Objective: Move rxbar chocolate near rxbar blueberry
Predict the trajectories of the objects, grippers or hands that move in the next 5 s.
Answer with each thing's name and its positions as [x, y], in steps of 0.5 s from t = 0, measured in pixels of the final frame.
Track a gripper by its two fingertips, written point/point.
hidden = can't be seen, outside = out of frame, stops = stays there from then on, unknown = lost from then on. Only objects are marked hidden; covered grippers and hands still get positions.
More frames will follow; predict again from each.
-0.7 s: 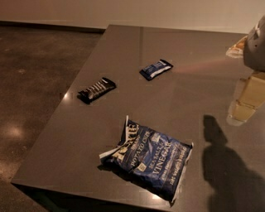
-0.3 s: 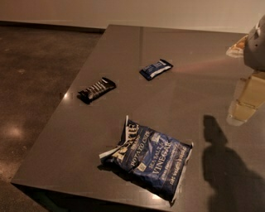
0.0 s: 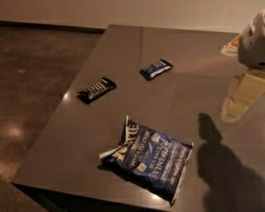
robot gripper: [228, 118]/[224, 51] [199, 109]/[196, 48] [170, 104]/[169, 49] [144, 101]/[144, 51] [125, 99]/[126, 54] [110, 98]/[112, 58] [105, 97]/[105, 64] [102, 98]/[101, 70] [103, 100]/[99, 73] [104, 102]/[98, 78] [103, 98]/[100, 83]

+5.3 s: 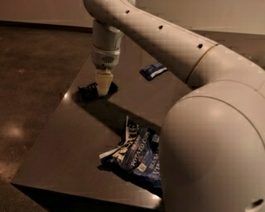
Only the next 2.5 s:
black chocolate RXBAR: [99, 90] [110, 83] [123, 74] [137, 67] [150, 65] [157, 68]
robot gripper: [103, 94]/[100, 85] [113, 88]/[112, 79] [126, 79]/[125, 70] [139, 72]/[139, 64] [151, 70]/[151, 62] [158, 72]/[158, 65]

